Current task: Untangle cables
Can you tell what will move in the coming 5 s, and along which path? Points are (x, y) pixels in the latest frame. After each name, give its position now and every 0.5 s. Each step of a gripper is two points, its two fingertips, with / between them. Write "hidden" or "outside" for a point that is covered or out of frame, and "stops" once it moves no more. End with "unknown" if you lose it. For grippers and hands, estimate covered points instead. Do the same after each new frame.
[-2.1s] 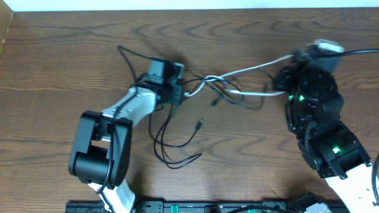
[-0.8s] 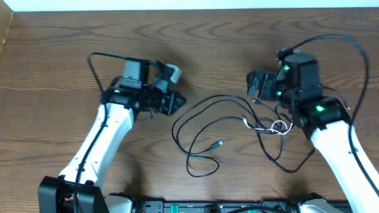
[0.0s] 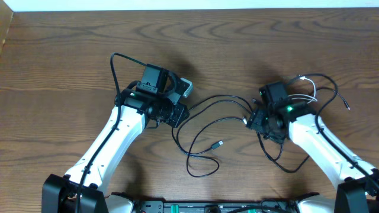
black cable: (243, 127) (243, 127) (243, 128) (243, 128) (242, 122) (235, 113) (226, 110) stops
white cable: (288, 106) (288, 106) (287, 107) (287, 108) (284, 104) (278, 98) (273, 93) stops
robot's right gripper: (250, 123)/(269, 134) (254, 114)/(266, 120) (257, 122)/(268, 127) (257, 119)/(264, 122) (250, 117)/(258, 120) (235, 98)/(235, 98) (211, 77)/(230, 83) (218, 87)/(239, 95) (234, 87)/(256, 100) (248, 94)/(256, 101) (247, 95)/(251, 99)

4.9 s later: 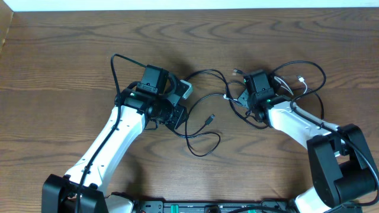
black cable: (224, 109) (224, 109) (224, 109) (224, 109) (222, 109) (219, 106) (216, 104) (209, 102) (201, 99) stops
white cable: (272, 93) (272, 93) (272, 93) (272, 93) (271, 92) (267, 90) (264, 88) (257, 85) (250, 80) stops
robot's right gripper: (246, 95)/(251, 100) (248, 94)/(252, 97) (251, 92)/(254, 95) (251, 95)/(253, 97) (249, 93)/(254, 97) (249, 90)/(252, 92) (247, 89)/(247, 89) (226, 78)/(226, 78) (220, 65)/(220, 65) (220, 65)/(245, 72) (224, 70)/(230, 74)

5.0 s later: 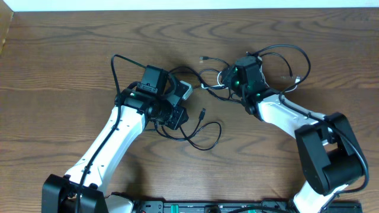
black cable: (201, 99) (201, 99) (201, 99) (201, 99) (201, 99) (201, 99) (200, 99) (196, 99) (193, 98) (191, 103) (190, 112)
white cable: (250, 80) (250, 80) (251, 80) (252, 80) (251, 80) (251, 80) (248, 80) (239, 75) (218, 68) (211, 66) (217, 67)
robot's left gripper: (181, 116)/(188, 120) (181, 116)/(188, 120) (181, 116)/(188, 120) (181, 116)/(188, 120) (181, 116)/(188, 120) (181, 117)/(187, 121) (181, 118)/(187, 122) (181, 118)/(187, 121) (181, 117)/(187, 121) (193, 109)/(198, 114) (201, 86)/(208, 94)
robot's right gripper: (224, 70)/(230, 74) (224, 68)/(231, 73) (215, 76)/(224, 77) (212, 82)/(221, 82) (207, 81)/(216, 80) (207, 81)/(216, 80) (208, 80)/(208, 80) (203, 61)/(203, 61) (203, 54)/(203, 54) (210, 54)/(210, 54) (206, 60)/(206, 60)

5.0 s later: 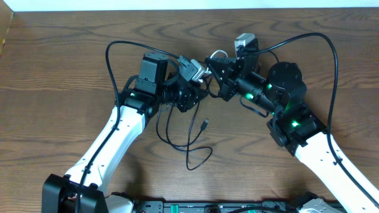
black cable: (190, 112) (188, 109) (189, 115) (188, 116) (188, 117) (185, 118) (180, 118) (179, 117) (186, 121) (192, 126) (192, 126)
white cable: (217, 67) (214, 69) (217, 89) (217, 85) (218, 85) (214, 85) (209, 83) (207, 83) (211, 87) (214, 93) (213, 93)
robot's left gripper: (201, 86)/(208, 94) (187, 72)/(196, 79) (141, 58)/(156, 58) (187, 60)/(200, 71) (197, 68)/(209, 82) (205, 79)/(210, 84) (193, 81)/(194, 82) (169, 84)/(169, 84) (195, 94)/(196, 94) (190, 93)/(195, 96) (187, 97)/(194, 101)
robot's right gripper: (206, 60)/(206, 60) (205, 62)/(205, 62) (205, 64)/(205, 64) (204, 66)/(204, 66) (203, 66)/(203, 66) (203, 67)/(203, 67) (221, 51)/(221, 51) (309, 32)/(309, 32) (239, 63)/(253, 64) (222, 91)/(229, 91) (221, 99)/(226, 99)

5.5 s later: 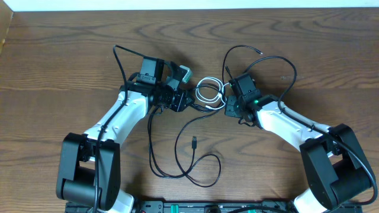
black cable: (192, 126) (192, 126) (192, 126) (192, 126) (191, 125) (187, 124) (189, 127) (193, 130) (191, 138) stops
white cable: (212, 93) (212, 93) (212, 93) (212, 93) (211, 91) (206, 88) (211, 88) (228, 93) (226, 93) (224, 95) (222, 95)
robot's left gripper: (187, 98)/(194, 101) (187, 98)/(194, 101) (187, 98)/(194, 101) (187, 99)/(194, 103) (187, 99)/(193, 103) (187, 100)/(193, 103) (186, 100)/(194, 104) (192, 97)/(203, 104) (218, 100)/(228, 112) stops
robot's right gripper: (231, 106)/(236, 107) (232, 104)/(243, 112) (234, 103)/(237, 108) (236, 100)/(239, 104) (235, 99)/(237, 103) (229, 94)/(229, 94) (218, 74)/(218, 74) (225, 68)/(225, 68) (217, 70)/(217, 70) (243, 60)/(243, 60) (252, 69)/(253, 69)

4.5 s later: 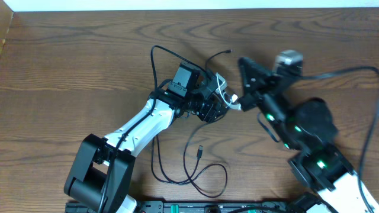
black cable: (190, 135) (189, 136) (184, 133) (176, 127) (175, 126) (175, 126) (175, 126) (175, 126) (174, 126) (174, 126) (178, 129)
white cable: (224, 95) (222, 95) (210, 91) (188, 78) (188, 79) (187, 80) (187, 80) (188, 80) (187, 83) (183, 88) (185, 93)
robot's left gripper: (216, 100)/(227, 112) (217, 100)/(228, 111) (184, 100)/(198, 108) (155, 112)/(170, 120) (146, 100)/(164, 102) (151, 105)/(168, 105) (157, 105)/(174, 106) (160, 104)/(177, 106) (150, 77)/(170, 79) (151, 83)/(171, 85) (151, 85)/(171, 87)
robot's right gripper: (243, 60)/(243, 60) (252, 69)/(253, 69) (236, 79)/(241, 79) (234, 77)/(240, 76) (215, 88)/(221, 87) (201, 80)/(204, 80) (196, 78)/(199, 78) (196, 73)/(201, 74) (177, 86)/(199, 81) (176, 102)/(196, 91) (197, 108)/(197, 108)

